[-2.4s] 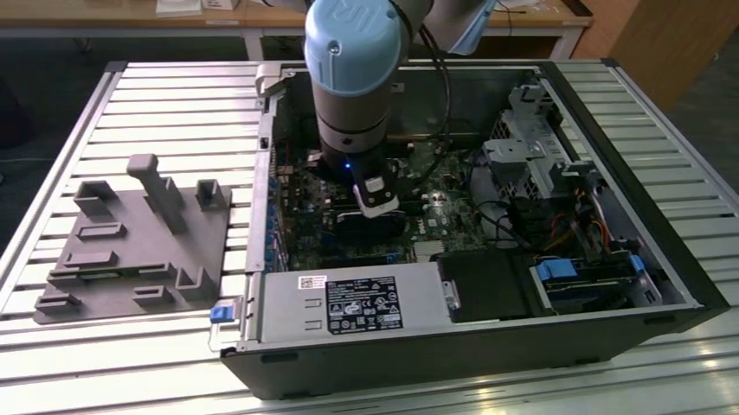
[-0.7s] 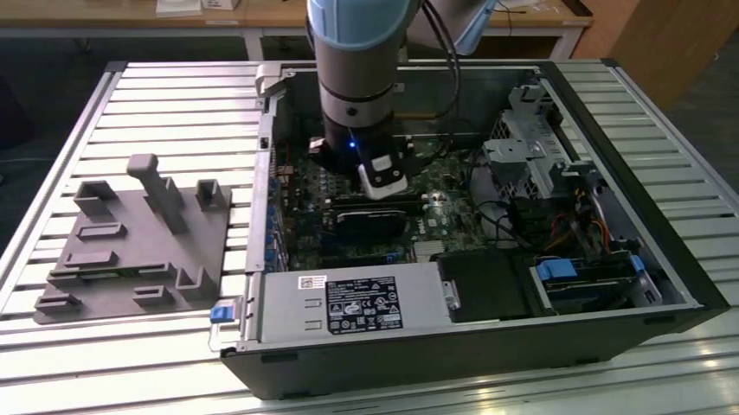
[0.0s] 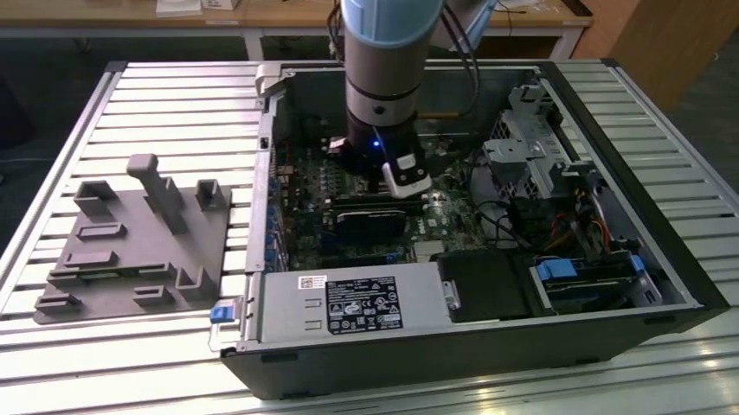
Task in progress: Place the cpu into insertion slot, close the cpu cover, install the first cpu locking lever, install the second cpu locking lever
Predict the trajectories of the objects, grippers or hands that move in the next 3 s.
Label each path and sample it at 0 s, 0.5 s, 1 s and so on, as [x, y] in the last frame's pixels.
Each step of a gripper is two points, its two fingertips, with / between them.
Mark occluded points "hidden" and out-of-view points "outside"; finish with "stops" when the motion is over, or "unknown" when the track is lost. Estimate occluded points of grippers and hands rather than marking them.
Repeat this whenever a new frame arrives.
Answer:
gripper: [375, 192]/[375, 191] [386, 191]/[386, 191] [386, 187]/[385, 187] [384, 183]/[384, 183] [383, 178]/[383, 178] stops

